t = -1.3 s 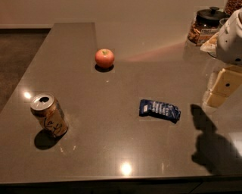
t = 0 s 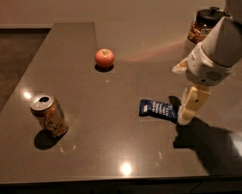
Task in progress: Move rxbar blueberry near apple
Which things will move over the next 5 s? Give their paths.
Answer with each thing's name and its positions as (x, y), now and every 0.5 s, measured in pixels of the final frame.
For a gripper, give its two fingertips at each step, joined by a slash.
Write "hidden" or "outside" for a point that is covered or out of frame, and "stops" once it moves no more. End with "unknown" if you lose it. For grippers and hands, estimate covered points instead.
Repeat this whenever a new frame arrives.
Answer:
blue rxbar blueberry snack bar: (160, 111) (160, 111) (160, 111) (159, 110) (159, 110) (149, 102) (138, 93) (132, 86) (130, 81) (130, 76) (129, 74)
robot gripper: (183, 122)/(173, 70) (173, 130)/(162, 78) (166, 133)/(155, 83) (161, 126)/(153, 93) (157, 114)/(153, 100) (149, 105)/(145, 93) (138, 94)/(135, 84) (131, 88)/(129, 78) (128, 82)/(126, 73) (128, 78)/(126, 69) (127, 76)/(126, 67)

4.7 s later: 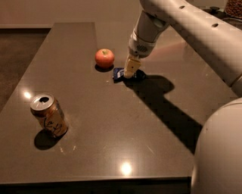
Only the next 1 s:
robot gripper: (127, 77)/(126, 68) (127, 78)/(126, 65) (126, 83)/(127, 57)

